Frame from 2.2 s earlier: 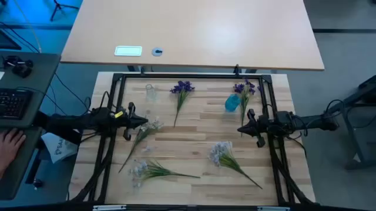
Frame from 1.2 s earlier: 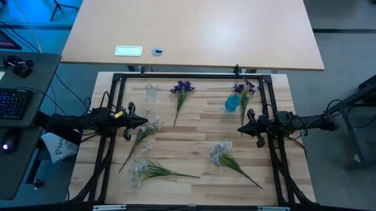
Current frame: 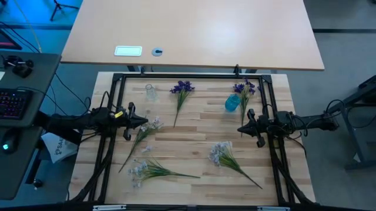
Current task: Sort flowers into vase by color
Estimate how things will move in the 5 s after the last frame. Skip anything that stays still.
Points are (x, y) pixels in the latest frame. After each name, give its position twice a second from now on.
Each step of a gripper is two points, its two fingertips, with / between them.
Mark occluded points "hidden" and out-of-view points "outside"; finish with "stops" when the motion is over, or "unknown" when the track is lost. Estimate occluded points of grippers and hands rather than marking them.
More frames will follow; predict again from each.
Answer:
purple flower bunch: (244, 101) (244, 101) (244, 101) (244, 101) (244, 101) (244, 101) (244, 101) (244, 101) (243, 96) (241, 72) (247, 60)
robot's right gripper: (237, 130)/(237, 130) (237, 130)/(237, 130) (244, 120)/(244, 120) (254, 90)/(254, 90) (219, 106)/(219, 106) (238, 126)/(241, 125) (243, 118)/(249, 118) (240, 119)/(246, 118) (245, 116)/(246, 116) (247, 86)/(247, 86) (239, 83)/(239, 83)

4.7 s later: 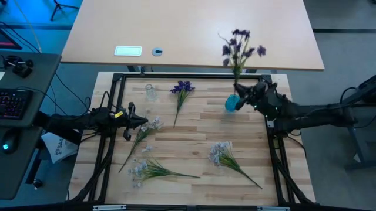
purple flower bunch: (239, 58) (253, 62) (246, 62) (239, 67) (236, 74) (236, 78) stops
robot's left gripper: (148, 121)/(148, 121) (148, 121)/(148, 121) (148, 121)/(148, 121) (148, 121)/(148, 121) (148, 121)/(148, 121) (148, 121)/(148, 121) (148, 119)/(148, 119) (132, 97)/(132, 97) (158, 106)/(159, 109) (176, 109)/(181, 113) (175, 105)/(181, 109)
robot's right gripper: (234, 84)/(234, 84) (239, 84)/(239, 84) (238, 83)/(238, 83) (234, 86)/(235, 85) (229, 95)/(234, 91) (230, 101)/(235, 95) (222, 121)/(224, 116) (215, 115)/(215, 111) (222, 101)/(220, 95) (223, 106)/(224, 97) (223, 107)/(225, 99)

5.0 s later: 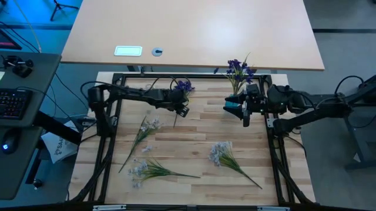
purple flower bunch: (181, 98) (182, 98) (185, 98) (193, 98) (207, 96) (225, 85) (237, 77) (239, 76) (239, 74) (240, 73) (239, 76)
robot's left gripper: (175, 105)/(181, 109) (175, 106)/(181, 109) (179, 104)/(181, 105) (194, 105)/(194, 105) (205, 106)/(205, 106) (232, 97)/(232, 97) (237, 85)/(237, 85) (238, 84)/(238, 84) (237, 80)/(237, 80) (240, 85)/(240, 85) (242, 87)/(243, 90)
robot's right gripper: (223, 107)/(225, 99) (223, 104)/(226, 96) (223, 104)/(226, 96) (229, 104)/(229, 95) (235, 93)/(237, 83) (235, 90)/(239, 80) stops

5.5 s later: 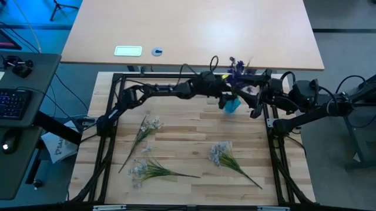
white flower bunch: (229, 161) (229, 161) (229, 161) (229, 161) (229, 161) (229, 161) (229, 161) (227, 160) (197, 127) (186, 91) (184, 86)
robot's left gripper: (235, 91)/(237, 97) (206, 96)/(207, 102) (194, 107)/(195, 113) (175, 113)/(176, 118) (173, 115)/(174, 119) (172, 117)/(173, 121) (173, 115)/(174, 118) (172, 102)/(173, 106) (147, 87)/(149, 92) (154, 91)/(154, 96) (176, 103)/(174, 109)
robot's right gripper: (235, 90)/(239, 79) (236, 88)/(240, 77) (231, 92)/(233, 82) (227, 134)/(228, 128) (241, 174)/(245, 166) (243, 174)/(248, 168) (239, 175)/(244, 168) (241, 169)/(241, 168) (207, 142)/(207, 142) (180, 104)/(180, 104) (179, 109)/(179, 109)

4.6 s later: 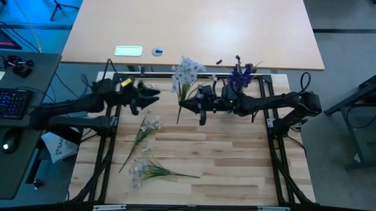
white flower bunch: (185, 84) (184, 87) (183, 90) (181, 91) (181, 91) (179, 92) (150, 70) (140, 59) (145, 59) (146, 65) (149, 69)
robot's left gripper: (160, 92)/(159, 97) (177, 106)/(175, 112) (183, 105)/(182, 113) (183, 105)/(182, 112) (185, 106)/(185, 109) (186, 105)/(186, 106) (160, 82)/(160, 82) (148, 68)/(148, 68) (150, 68)/(150, 68) (148, 73)/(150, 75) (140, 87)/(144, 90)
robot's right gripper: (179, 104)/(179, 104) (179, 108)/(179, 108) (179, 113)/(179, 113) (179, 112)/(179, 112) (179, 111)/(179, 111) (179, 112)/(179, 111) (186, 110)/(186, 98) (187, 105)/(189, 93) (186, 103)/(189, 91) stops

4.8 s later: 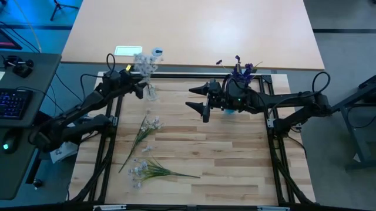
white flower bunch: (147, 69) (153, 68) stops
white flower bunch: (143, 136) (143, 136) (143, 136) (143, 136) (143, 136) (144, 136) (153, 123) (145, 87) (138, 65) (133, 55) (135, 54)
robot's left gripper: (143, 79)/(147, 82) (141, 104)/(145, 107) (142, 135)/(145, 140) (132, 143)/(137, 148) (131, 144)/(137, 149) (131, 144)/(137, 148) (143, 133)/(143, 133) (151, 98)/(151, 98) (148, 82)/(148, 82) (140, 69)/(140, 69) (139, 67)/(139, 67)

